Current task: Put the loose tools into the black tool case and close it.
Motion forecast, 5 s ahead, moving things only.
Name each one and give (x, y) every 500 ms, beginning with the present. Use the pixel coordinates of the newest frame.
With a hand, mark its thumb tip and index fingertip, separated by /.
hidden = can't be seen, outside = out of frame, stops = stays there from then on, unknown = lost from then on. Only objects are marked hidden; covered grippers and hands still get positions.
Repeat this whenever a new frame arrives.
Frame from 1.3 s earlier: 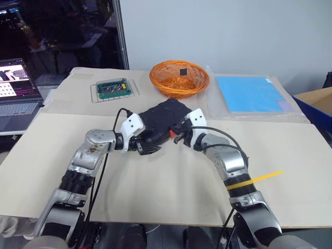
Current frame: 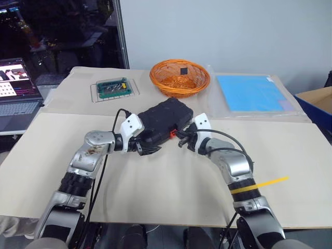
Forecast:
right robot hand: (183, 130)/(175, 132) (183, 131)/(174, 134) (180, 132)/(169, 137) (179, 132)/(169, 138) (179, 132)/(170, 137) (179, 133)/(168, 138) (178, 135)/(164, 142) (182, 134)/(169, 140) (182, 134)/(172, 139) (180, 133)/(171, 138) (179, 131)/(170, 137)

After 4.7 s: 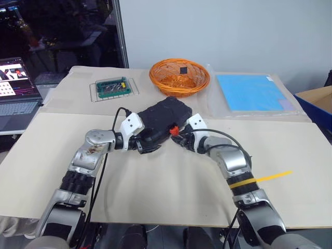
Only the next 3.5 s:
black tool case with red latch: (163, 120) (163, 120) (163, 120) (162, 120) (162, 120) (161, 121) (159, 122) (157, 123)
right robot hand: (179, 133)/(171, 137) (178, 130)/(169, 137) (184, 131)/(174, 138) (187, 130)/(174, 135) (183, 124)/(171, 125) (181, 124)/(171, 125) (178, 125)/(169, 126) (174, 125)/(167, 127)

